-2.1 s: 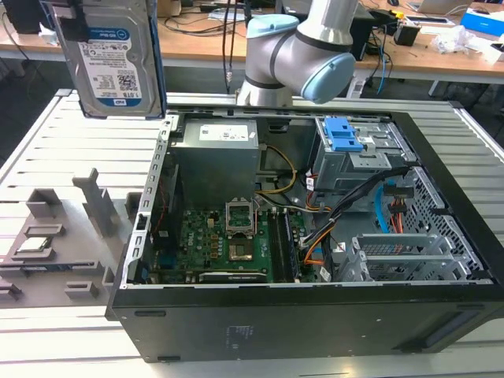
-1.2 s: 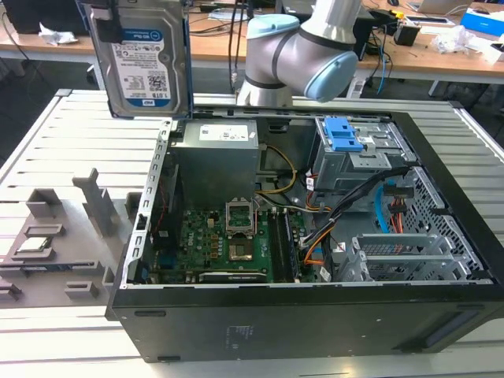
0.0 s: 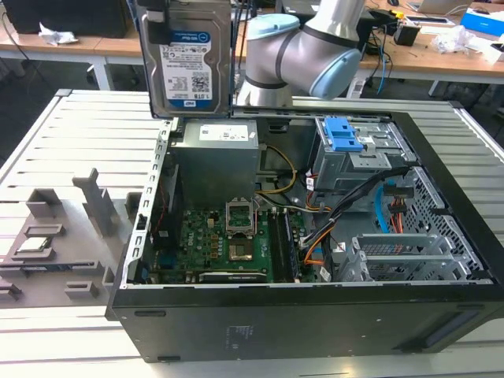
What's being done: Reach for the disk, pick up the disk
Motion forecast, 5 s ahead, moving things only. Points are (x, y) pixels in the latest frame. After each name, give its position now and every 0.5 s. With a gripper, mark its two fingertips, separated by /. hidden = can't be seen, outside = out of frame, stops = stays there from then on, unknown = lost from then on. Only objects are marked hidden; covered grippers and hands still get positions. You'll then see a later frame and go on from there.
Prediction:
hard disk in blue caddy: (187, 58) (212, 59) (230, 59) (243, 60) (260, 60) (277, 60) (294, 61) (309, 61) (323, 61) (338, 62) (356, 62)
black two-finger gripper: (160, 43)/(163, 35) (186, 43)/(188, 36) (205, 44)/(206, 37) (218, 44)/(219, 37) (237, 45)/(237, 38) (256, 46)/(256, 38) (275, 46)/(274, 39) (291, 47)/(290, 40) (306, 48)/(304, 40) (322, 48)/(320, 41) (342, 49)/(339, 42)

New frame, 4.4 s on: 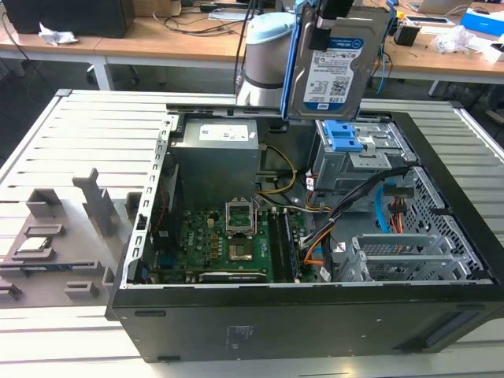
hard disk in blue caddy: (334, 61) (352, 62) (370, 62) (383, 63) (395, 63) (406, 63) (407, 64) (409, 66) (413, 70) (418, 76) (422, 81)
black two-finger gripper: (318, 48)/(316, 41) (338, 49)/(335, 42) (358, 50)/(354, 43) (371, 51)/(367, 44) (385, 52)/(379, 44) (396, 52)/(390, 45) (397, 53)/(392, 45) (400, 55)/(395, 47) (404, 58)/(398, 50) (409, 64)/(403, 56) (413, 70)/(408, 62)

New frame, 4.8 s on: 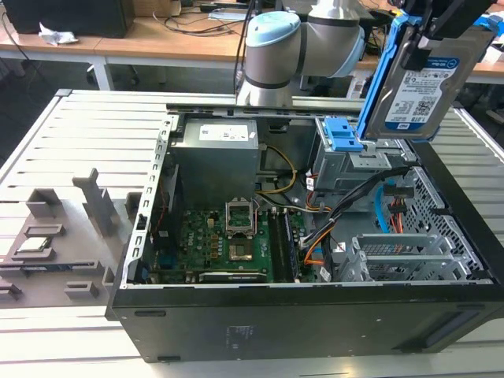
hard disk in blue caddy: (421, 80) (424, 83) (428, 87) (432, 91) (434, 94) (436, 96) (439, 99) (441, 103) (444, 106) (447, 109) (450, 113)
black two-finger gripper: (412, 68)/(406, 60) (415, 72)/(409, 64) (419, 77)/(413, 68) (422, 81)/(415, 72) (424, 84)/(418, 75) (427, 87)/(420, 78) (429, 90)/(423, 81) (432, 93)/(426, 84) (436, 96)/(429, 87) (439, 100)/(432, 91) (442, 103)/(435, 94)

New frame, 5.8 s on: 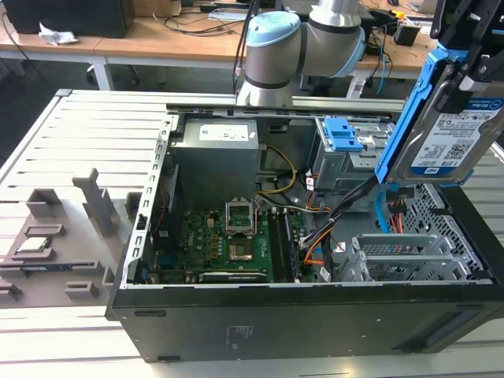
hard disk in blue caddy: (455, 120) (460, 125) (466, 133) (473, 142) (475, 149) (470, 153) (464, 157) (458, 162) (453, 167) (447, 172) (445, 175)
black two-finger gripper: (448, 111)/(441, 101) (453, 116)/(445, 106) (459, 124)/(451, 114) (468, 134)/(459, 124) (472, 143)/(463, 132) (467, 146)/(458, 135) (461, 151)/(453, 140) (456, 157)/(448, 146) (450, 162)/(442, 151) (444, 167)/(437, 156) (442, 171)/(434, 160)

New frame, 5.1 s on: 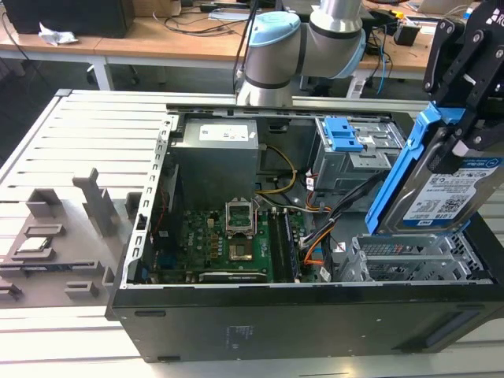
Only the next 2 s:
hard disk in blue caddy: (444, 176) (441, 181) (437, 187) (433, 194) (434, 196)
black two-finger gripper: (441, 172)/(434, 161) (438, 177)/(431, 166) (433, 184)/(426, 173) (429, 191)/(422, 180) (430, 192)/(424, 181)

